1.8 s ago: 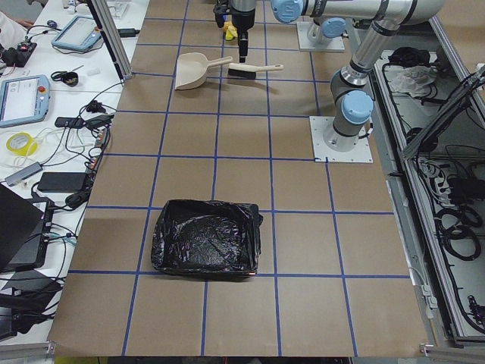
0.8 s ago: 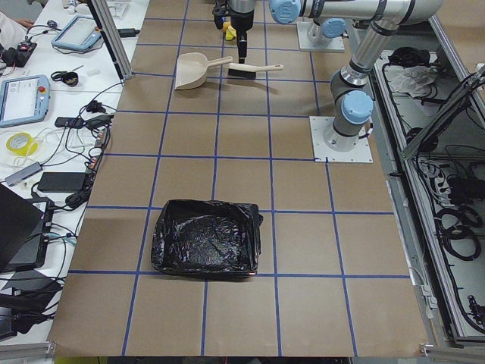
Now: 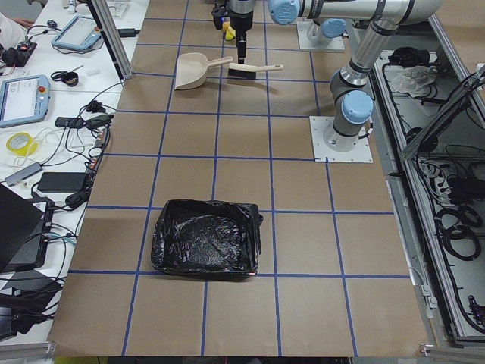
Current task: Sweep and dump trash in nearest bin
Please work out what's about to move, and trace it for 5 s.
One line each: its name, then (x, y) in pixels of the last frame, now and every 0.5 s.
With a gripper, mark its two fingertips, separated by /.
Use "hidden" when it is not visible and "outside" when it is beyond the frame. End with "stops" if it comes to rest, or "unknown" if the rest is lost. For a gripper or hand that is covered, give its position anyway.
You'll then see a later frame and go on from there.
beige dustpan: (195, 70) (195, 70) (195, 70) (195, 70) (195, 70) (195, 70) (195, 70) (195, 70) (194, 67) (192, 56) (189, 46)
robot's left gripper: (241, 64)/(239, 49) (240, 64)/(239, 49) (240, 66)/(239, 50) (239, 65)/(239, 49) (239, 64)/(239, 48) (243, 67)/(243, 51) (246, 70)/(246, 54) (247, 72)/(247, 57) stops
robot's right gripper: outside outside outside outside outside (210, 22)/(212, 13) (211, 46)/(212, 36) (217, 63)/(219, 52) (222, 69)/(223, 59) (224, 68)/(224, 63) (219, 54)/(219, 50)

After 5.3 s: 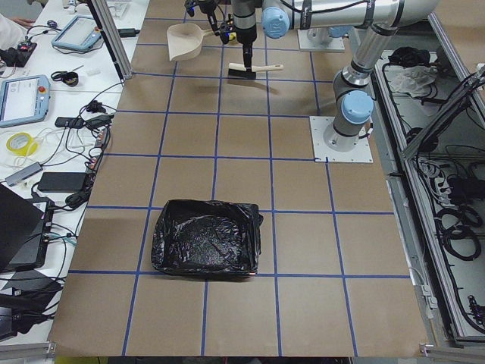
beige dustpan: (188, 40) (204, 21) (219, 3) (225, 5) (230, 8) (234, 9) stops
beige hand brush with black bristles: (251, 71) (251, 71) (251, 71) (251, 71) (251, 71) (251, 70) (251, 68) (251, 67) (248, 59) (240, 49) (233, 45)
robot's left gripper: (249, 72)/(250, 57) (251, 59)/(255, 45) (255, 56)/(260, 43) (259, 64)/(264, 51) (265, 69)/(269, 57) (265, 73)/(270, 62) (266, 73)/(269, 65) (268, 72)/(269, 68) (265, 63)/(265, 59) (257, 44)/(256, 40) (249, 35)/(247, 31)
robot's right gripper: (219, 36)/(218, 32) (232, 1)/outside outside outside outside outside outside stops

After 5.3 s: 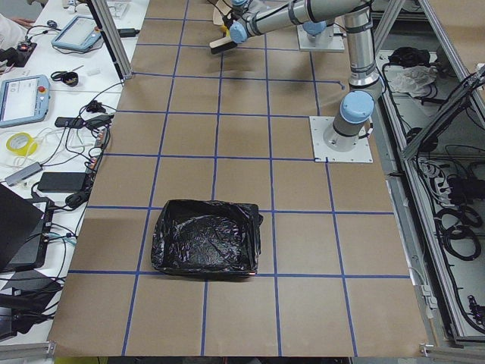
beige hand brush with black bristles: (229, 43) (228, 42) (230, 41) (231, 38) (228, 31) (226, 23) (230, 17) (234, 19) (233, 21) (228, 26) (218, 33)
yellow sponge piece: (230, 35) (230, 34) (230, 33) (229, 30) (227, 23) (226, 16) (226, 10) hidden hidden hidden hidden
round orange-yellow lump: (227, 27) (227, 27) (227, 27) (226, 25) (224, 20) (221, 14) (223, 8) (224, 9) (223, 10) (223, 11) hidden
robot's left gripper: (246, 34)/(244, 30) (243, 35)/(241, 30) (247, 35)/(244, 31) (250, 32)/(248, 28) (250, 27)/(249, 23) (244, 16)/(242, 12) (247, 8)/(245, 4) (252, 9)/(249, 5) (254, 13)/(252, 8) (244, 19)/(242, 15) (234, 31)/(232, 26)

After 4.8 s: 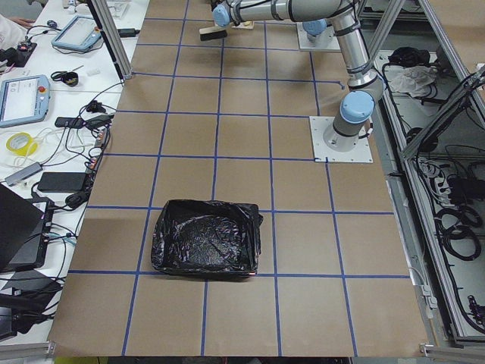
beige dustpan: (233, 14) (233, 14) (233, 14) (233, 14) (232, 14) (231, 10) (229, 6) (228, 2) hidden hidden hidden
beige hand brush with black bristles: (221, 30) (212, 40) (219, 49) (229, 58) (237, 62) (241, 64) (244, 67) (247, 69) stops
yellow sponge piece: hidden hidden hidden hidden (227, 19) (227, 14) (226, 8) (225, 2) hidden hidden hidden
robot's left gripper: (237, 26)/(236, 22) (229, 38)/(228, 34) (233, 48)/(232, 43) (248, 57)/(248, 53) (256, 61)/(256, 56) (262, 62)/(262, 58) (265, 64)/(264, 60) (265, 67)/(265, 63) stops

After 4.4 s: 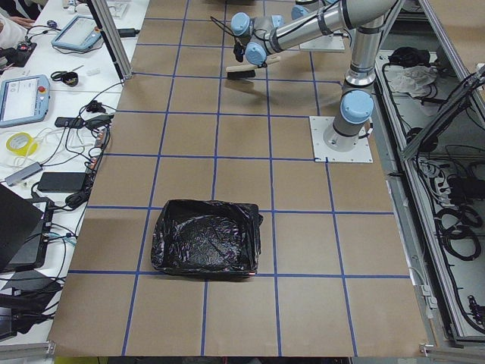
robot's left gripper: (266, 67)/(265, 63) (266, 68)/(265, 64) (266, 69)/(265, 63) (265, 69)/(264, 62) (267, 63)/(264, 57) (268, 57)/(263, 51) (270, 60)/(262, 51) (272, 62)/(263, 52) (270, 61)/(267, 57) (269, 66)/(267, 62) (268, 65)/(267, 61)

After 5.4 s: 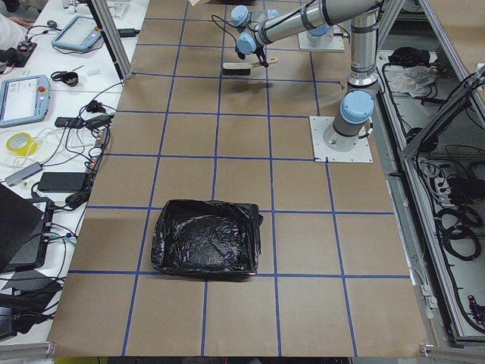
beige dustpan: (196, 0) (192, 1) (187, 3) (186, 7) (185, 12) (184, 16) (182, 33) (180, 49) (186, 58) (191, 67) (192, 69)
robot's left gripper: (267, 67)/(266, 63) (266, 69)/(266, 65) (267, 73)/(267, 69) (267, 74)/(267, 69) (266, 72)/(266, 62) (255, 63)/(255, 49) (233, 73)/(233, 58) (225, 74)/(224, 58) (219, 73)/(218, 58) (222, 65)/(222, 49) (224, 62)/(224, 46)
robot's right gripper: outside outside (218, 0)/outside (217, 5)/(217, 0) (217, 10)/(216, 6) (215, 22)/(215, 18) (214, 35)/(213, 32) (212, 48)/(212, 44) (217, 63)/(217, 58) (221, 63)/(221, 59) (222, 63)/(222, 59)

